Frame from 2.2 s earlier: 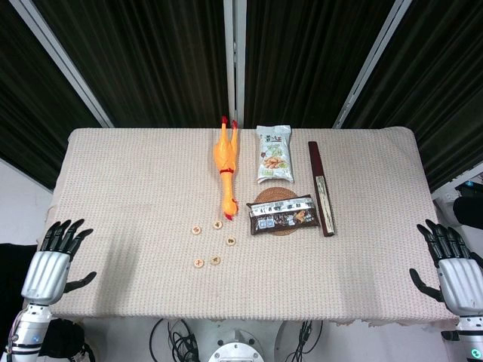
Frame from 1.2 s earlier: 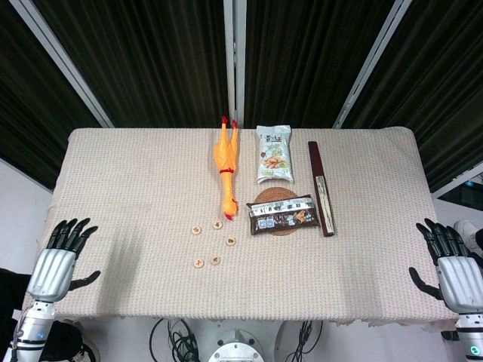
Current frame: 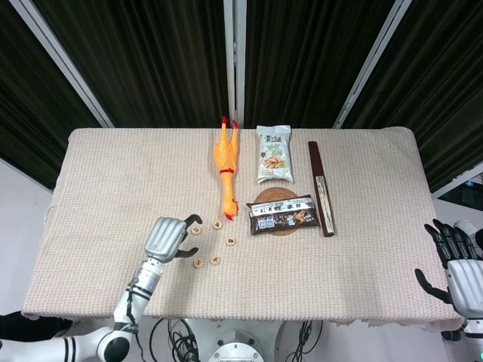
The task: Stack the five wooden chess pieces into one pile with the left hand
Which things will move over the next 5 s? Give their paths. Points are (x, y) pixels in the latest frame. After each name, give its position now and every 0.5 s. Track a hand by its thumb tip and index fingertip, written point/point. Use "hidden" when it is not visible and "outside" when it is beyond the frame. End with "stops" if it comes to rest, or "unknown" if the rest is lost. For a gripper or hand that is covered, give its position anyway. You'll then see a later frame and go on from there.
round wooden chess piece: (217, 225) (217, 225) (217, 225) (217, 225) (217, 225) (217, 225) (212, 223) (204, 225) (195, 228) stops
left robot hand: (198, 249)/(202, 222) (209, 241)/(211, 218) (213, 236)/(214, 216) (216, 233)/(216, 216) (217, 232)/(218, 218) (218, 230)/(218, 219) (213, 229)/(213, 219) (205, 231)/(205, 220) (196, 235)/(196, 223) stops

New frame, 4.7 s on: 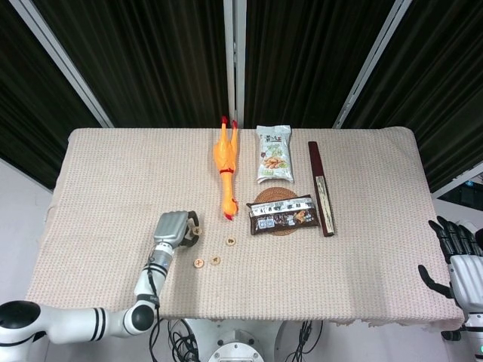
round wooden chess piece: (230, 241) (230, 241) (230, 241) (230, 241) (230, 241) (230, 241) (231, 242) (213, 234) (198, 229) stops
left robot hand: (197, 237)/(198, 225) (196, 235)/(196, 224) (198, 236)/(200, 220) (220, 245)/(222, 230) (230, 248)/(233, 235) (229, 247)/(231, 236) (229, 247)/(230, 237) (211, 239)/(212, 228) (196, 235)/(197, 224) stops
right robot hand: (420, 265)/(429, 221) (420, 265)/(430, 220) (421, 264)/(431, 220) (424, 267)/(435, 222) (427, 268)/(439, 222) (428, 267)/(441, 222) (428, 267)/(442, 222) (426, 267)/(439, 222) (423, 267)/(434, 222) stops

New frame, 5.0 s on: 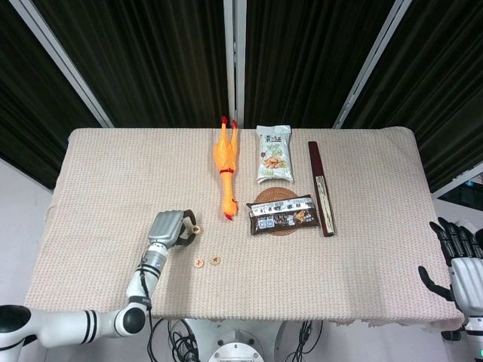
round wooden chess piece: (198, 263) (198, 263) (198, 263) (198, 263) (198, 263) (198, 263) (198, 264) (195, 256) (195, 238) (195, 231) (194, 228)
left robot hand: (195, 235)/(195, 224) (192, 235)/(194, 222) (193, 244)/(196, 229) (192, 268)/(195, 254) (195, 269)/(197, 257) (197, 270)/(199, 258) (199, 270)/(200, 259) (196, 261)/(197, 250) (195, 244)/(196, 233) (195, 236)/(195, 225) (195, 233)/(195, 223)

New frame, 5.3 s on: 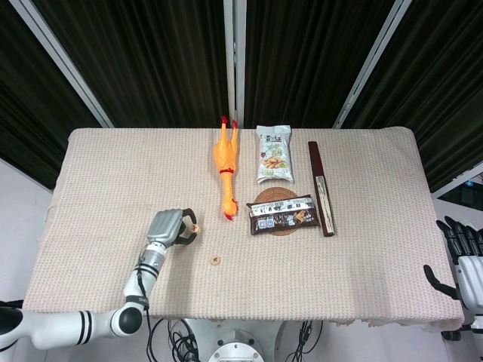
round wooden chess piece: (215, 260) (215, 260) (215, 260) (215, 260) (215, 260) (215, 260) (215, 260) (215, 261) (207, 250) (199, 237) (196, 229)
left robot hand: (195, 234)/(195, 223) (196, 233)/(195, 223) (196, 234)/(196, 222) (195, 235)/(197, 220) (205, 254)/(209, 238) (212, 266)/(215, 251) (214, 267)/(217, 255) (214, 267)/(216, 256) (207, 256)/(208, 245) (199, 243)/(200, 232) (196, 234)/(197, 223)

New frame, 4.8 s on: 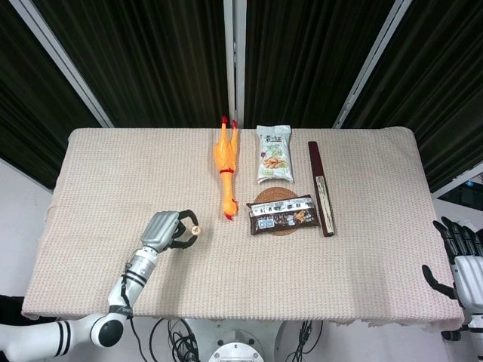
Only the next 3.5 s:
left robot hand: (196, 236)/(197, 225) (195, 232)/(196, 221) (192, 232)/(192, 221) (193, 233)/(193, 222) (193, 233)/(193, 222) (193, 234)/(194, 219) (172, 238)/(174, 211) (109, 249)/(111, 213)

